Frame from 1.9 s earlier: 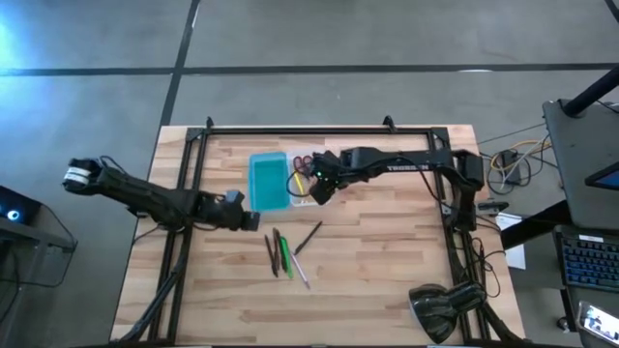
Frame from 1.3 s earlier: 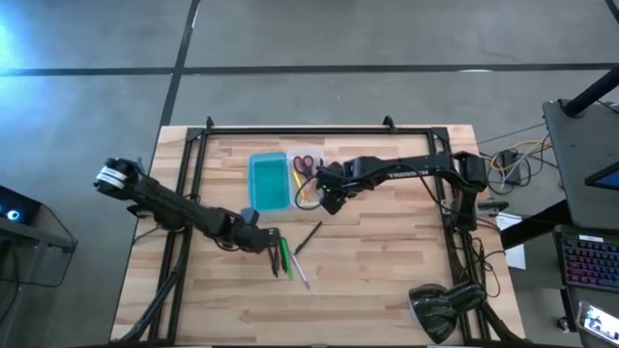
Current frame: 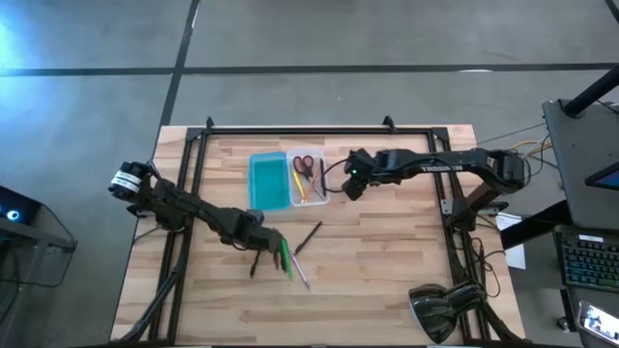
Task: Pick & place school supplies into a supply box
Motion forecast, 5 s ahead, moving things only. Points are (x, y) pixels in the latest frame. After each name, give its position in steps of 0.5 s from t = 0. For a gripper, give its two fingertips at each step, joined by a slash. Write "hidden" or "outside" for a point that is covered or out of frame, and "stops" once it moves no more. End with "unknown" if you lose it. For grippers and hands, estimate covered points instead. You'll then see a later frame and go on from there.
slim black pen: (257, 257) (282, 204) (306, 173) (315, 177) (319, 179) (319, 179) (319, 179) hidden hidden hidden hidden
robot's left gripper: (264, 244)/(264, 244) (281, 187)/(281, 187) (307, 160)/(307, 160) (307, 161)/(312, 161) (287, 188)/(292, 192) (273, 199)/(277, 201) (273, 198)/(276, 201) (273, 197)/(276, 201) (273, 197)/(276, 200) (271, 197)/(275, 200) (263, 215)/(267, 218)
robot's right gripper: (356, 179)/(365, 172) (356, 173)/(366, 166) (355, 172)/(365, 165) (358, 173)/(368, 166) (340, 216)/(339, 203) (314, 235)/(309, 223) (317, 236)/(311, 227) (325, 234)/(324, 233) (310, 209)/(310, 209) (313, 189)/(317, 188) (317, 186)/(321, 177)

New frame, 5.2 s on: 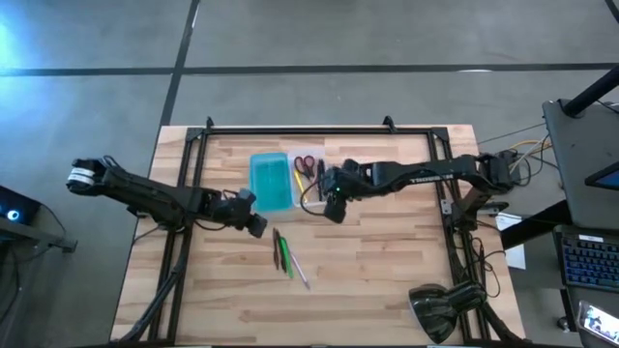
dark brown pen: (276, 249) (276, 249) (276, 249) (275, 249) (274, 249) (273, 249) (273, 244) (300, 210) (310, 181) (315, 182) (315, 182)
robot's left gripper: (263, 223)/(267, 225) (267, 240)/(272, 242) (270, 242)/(275, 243) (271, 246)/(277, 247) (275, 249)/(281, 250) (272, 247)/(276, 248) (272, 245)/(273, 245) (301, 208)/(302, 208) (311, 175)/(312, 175) (315, 178)/(320, 177) (284, 229)/(291, 231)
robot's right gripper: (328, 198)/(332, 188) (345, 201)/(354, 196) (360, 203)/(367, 195) (356, 199)/(362, 191) (358, 195)/(365, 188) (358, 195)/(365, 188) (359, 194)/(365, 187) (366, 176)/(372, 171) (374, 178)/(381, 174) stops

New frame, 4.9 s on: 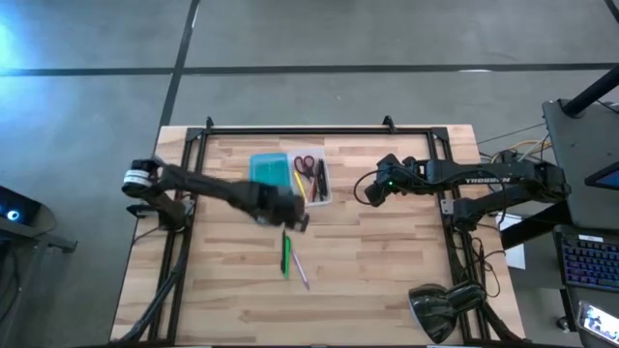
black ballpoint pen: (283, 251) (284, 251) (284, 251) (283, 251) (305, 225) hidden hidden hidden (317, 181) stops
robot's left gripper: (289, 220)/(295, 222) (282, 245)/(289, 246) (282, 249)/(289, 250) (280, 248)/(282, 248) (300, 228)/(300, 228) (324, 185)/(324, 185) (309, 171)/(311, 170) (313, 206)/(317, 211) (295, 239)/(299, 245) (288, 250)/(293, 258) (289, 253)/(293, 262)

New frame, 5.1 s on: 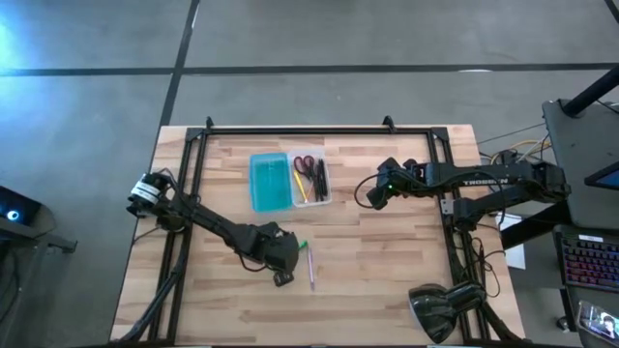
green pen: (290, 254) (290, 254) (290, 250) (307, 224) (316, 188) (311, 181) stops
lilac pen: (310, 268) (310, 268) (310, 268) (310, 268) (310, 268) (310, 268) (310, 268) (310, 268) (310, 268) (303, 266) (301, 245)
robot's left gripper: (289, 253)/(292, 262) (290, 254)/(293, 263) (289, 248)/(289, 248) (309, 226)/(309, 226) (317, 188)/(317, 188) (311, 179)/(312, 178) (318, 193)/(322, 194) (297, 242)/(303, 242) (308, 256)/(315, 256) (304, 255)/(309, 256) (311, 240)/(311, 240)

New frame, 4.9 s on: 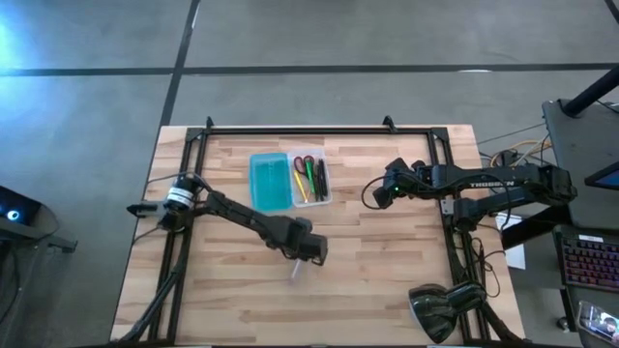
clear supply box with teal lid: (290, 179) (290, 179) (290, 179) (290, 179) (290, 179) (290, 179) (292, 179) (302, 178) (313, 172) (324, 169) (320, 171)
slim black pen: (320, 180) (320, 180) (320, 180) (320, 180) (320, 180) (320, 180) (321, 180) (331, 178) (339, 178) (349, 179) (349, 179)
black pen: (322, 179) (322, 179) (322, 179) (322, 179) (322, 179) (322, 179) (323, 179) (333, 178) (341, 178) (351, 179) (351, 179)
dark brown pen: (315, 182) (315, 182) (315, 182) (315, 182) (315, 182) (315, 182) (317, 181) (327, 179) (336, 178) (345, 179) (345, 179)
black ballpoint pen: (317, 181) (317, 181) (317, 181) (317, 181) (317, 181) (317, 181) (318, 181) (328, 179) (337, 178) (346, 179) (346, 179)
green pen: (310, 179) (310, 179) (310, 179) (310, 179) (310, 179) (310, 179) (311, 179) (321, 177) hidden (340, 177) (340, 177)
lilac pen: (299, 261) (310, 182) (308, 177) (305, 180) (304, 182) (304, 182) (304, 182) (314, 181) (323, 179) (333, 179) (333, 179)
red-handled scissors: (307, 171) hidden hidden (307, 171) (307, 171) (307, 171) (307, 171) (316, 170) (327, 168) hidden (339, 168)
yellow pencil: (301, 187) (301, 187) (301, 187) (299, 187) (298, 187) (298, 187) (299, 187) (309, 186) (318, 184) (327, 183) (328, 182)
orange pencil: (312, 185) (312, 185) (312, 185) (312, 185) (312, 185) (312, 185) (313, 185) (322, 184) (330, 183) (338, 183) (338, 183)
dark grey pen: (324, 177) (324, 177) (324, 177) (324, 177) (324, 177) (324, 177) (325, 177) (335, 176) (344, 176) (354, 178) (354, 178)
robot's left gripper: (306, 251)/(307, 251) (313, 162)/(314, 162) (309, 162)/(313, 161) (265, 169)/(271, 169) (238, 189)/(242, 186) (240, 191)/(240, 191) (250, 186)/(250, 186) (264, 174)/(264, 174) (278, 152)/(278, 152) (296, 144)/(296, 144) (306, 139)/(306, 139)
robot's right gripper: (385, 184)/(390, 180) (384, 183)/(390, 180) (385, 184)/(391, 180) (372, 190)/(376, 186) (346, 190)/(348, 188) (340, 181)/(340, 181) (319, 171)/(319, 171) (319, 179)/(319, 179) (326, 183)/(326, 183) (326, 176)/(326, 176) (363, 164)/(363, 164)

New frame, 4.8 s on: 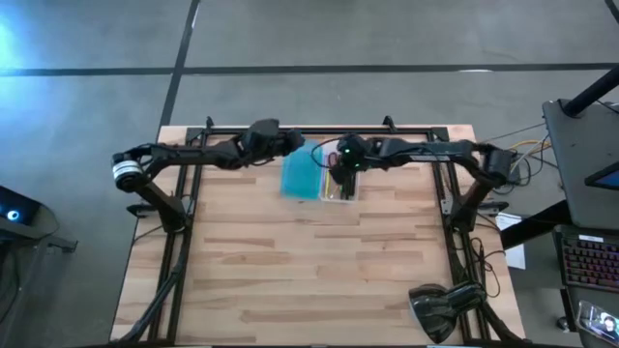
clear supply box with teal lid: (320, 171) (320, 172) (320, 172) (327, 170) (336, 168) (353, 168) (370, 173) (378, 179) (374, 179) (368, 177) (371, 174)
slim black pen: (349, 179) (349, 179) (349, 179) hidden hidden hidden hidden (398, 183) (395, 183) (390, 182) (389, 182)
black pen: (351, 179) (351, 179) (351, 179) hidden hidden hidden hidden (402, 182) hidden hidden hidden
dark brown pen: (345, 179) (345, 179) (345, 179) (349, 178) (353, 178) (367, 180) (385, 181) (391, 183) (388, 183) (383, 181) (382, 181)
black ballpoint pen: (346, 179) (346, 179) (346, 179) (350, 178) (354, 178) (368, 180) (386, 181) (394, 183) (391, 183) (386, 181) (385, 181)
green pen: (340, 177) (340, 177) (340, 177) (344, 176) (347, 175) (359, 174) (377, 176) (384, 178) (382, 178) stops
lilac pen: (333, 179) (333, 179) (333, 179) (338, 178) (343, 177) (356, 178) (374, 180) (382, 182) (379, 182) (374, 180) (373, 180)
red-handled scissors: (339, 168) (339, 168) (339, 168) (345, 168) (351, 168) (365, 169) (383, 172) (391, 173) (388, 173) stops
yellow pencil: (328, 182) (328, 182) (328, 182) (335, 181) (340, 180) (353, 182) (373, 184) (383, 185) (379, 185) (374, 183) (373, 183)
orange pencil: (338, 183) (338, 183) (338, 183) (342, 181) (346, 181) (358, 181) (377, 181) (386, 182) (384, 182) stops
dark grey pen: (354, 178) (354, 178) (354, 178) (360, 178) (366, 178) (378, 180) (397, 181) (409, 182) (406, 182) (401, 182) (399, 182)
robot's left gripper: (303, 138)/(303, 138) (281, 149)/(281, 149) (276, 172)/(276, 172) (290, 170)/(290, 170) (310, 157)/(310, 157) (323, 148)/(323, 148) (351, 154)/(351, 154) (345, 162)/(345, 162) (325, 175)/(325, 175) (329, 176)/(329, 176) (337, 166)/(337, 166)
robot's right gripper: (342, 164)/(342, 164) (376, 181)/(376, 181) (355, 168)/(355, 168) (352, 180)/(352, 180) (353, 181)/(353, 181) (372, 172)/(372, 172) (407, 189)/(407, 189) (427, 185)/(427, 185) (418, 187)/(418, 187) (407, 187)/(407, 187) (408, 187)/(408, 187)

